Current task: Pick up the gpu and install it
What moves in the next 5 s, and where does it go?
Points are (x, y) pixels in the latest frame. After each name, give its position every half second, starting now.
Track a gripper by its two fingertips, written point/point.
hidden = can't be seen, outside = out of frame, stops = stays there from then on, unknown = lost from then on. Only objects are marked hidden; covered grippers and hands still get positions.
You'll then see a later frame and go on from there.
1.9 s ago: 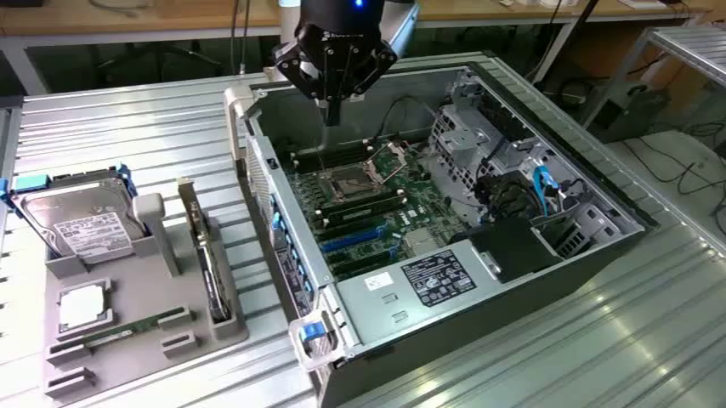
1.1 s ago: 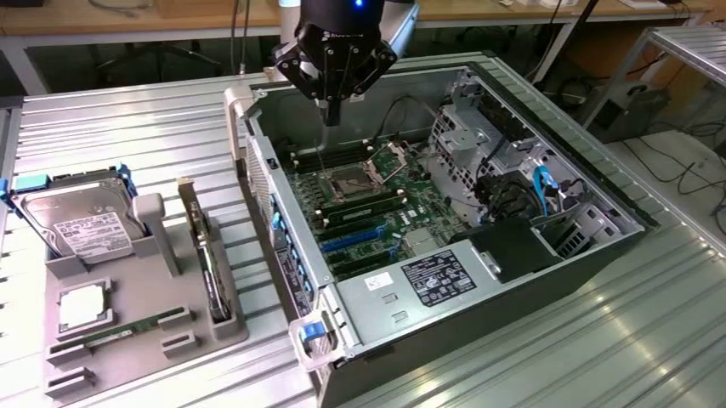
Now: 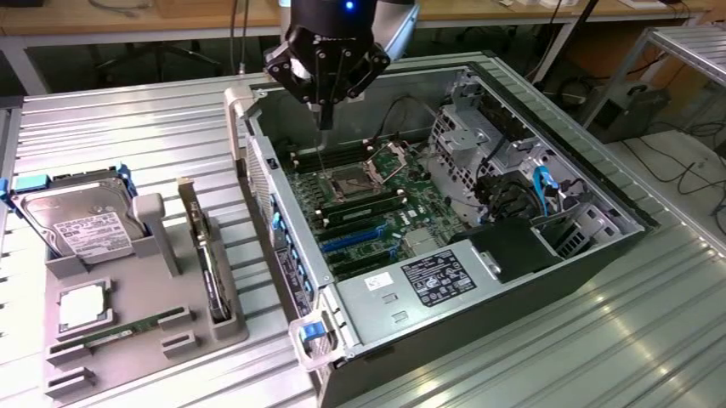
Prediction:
gripper: (320, 126)/(320, 126) (307, 133)/(307, 133) (290, 140)/(289, 140) (272, 147)/(271, 147) (250, 155)/(249, 155) (227, 161)/(226, 161) (199, 171)/(199, 171) (189, 174)/(188, 175) (189, 174)/(188, 175) (189, 174)/(188, 175) (191, 186)/(191, 187)

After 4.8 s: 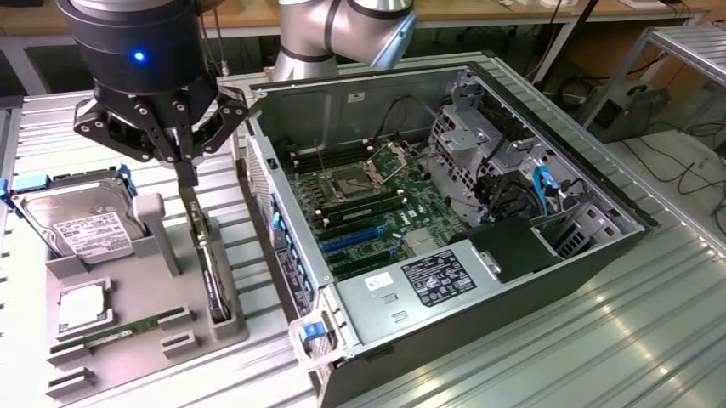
gripper: (189, 177)/(189, 177) (197, 192)/(186, 194) (208, 200)/(173, 206) (208, 207)/(173, 214) (208, 213)/(175, 220) (210, 218)/(177, 225) (211, 223)/(179, 230) (211, 229)/(179, 236) (210, 234)/(179, 241) (211, 239)/(180, 245) (211, 243)/(181, 250)

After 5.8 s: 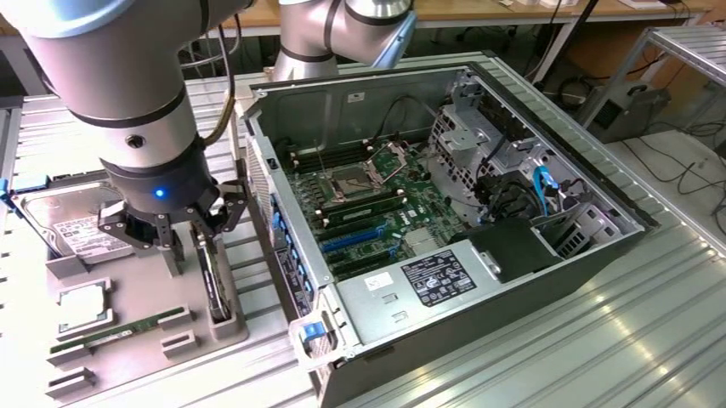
gripper: (213, 249)/(184, 256) (215, 253)/(187, 260) (217, 257)/(189, 264) (218, 260)/(190, 266) (220, 260)/(192, 266) (220, 260)/(192, 266) (220, 261)/(192, 267) (220, 262)/(193, 268) (214, 264)/(199, 267) stops

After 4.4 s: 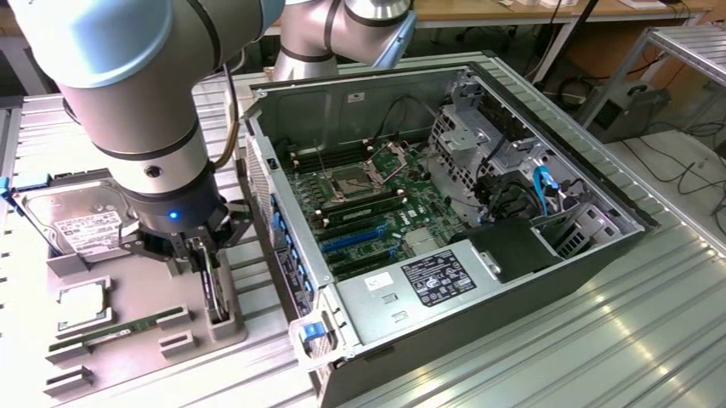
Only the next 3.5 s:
slim graphics card: (205, 261) (205, 260) (207, 256) (207, 252) (206, 246) (204, 241) (203, 236) (202, 232)
gripper: (214, 264)/(199, 267) (213, 263)/(199, 267) (213, 260)/(199, 264) (213, 259)/(199, 263) (213, 255)/(199, 259) (213, 250)/(198, 254) (212, 240)/(197, 243) (210, 228)/(195, 232)

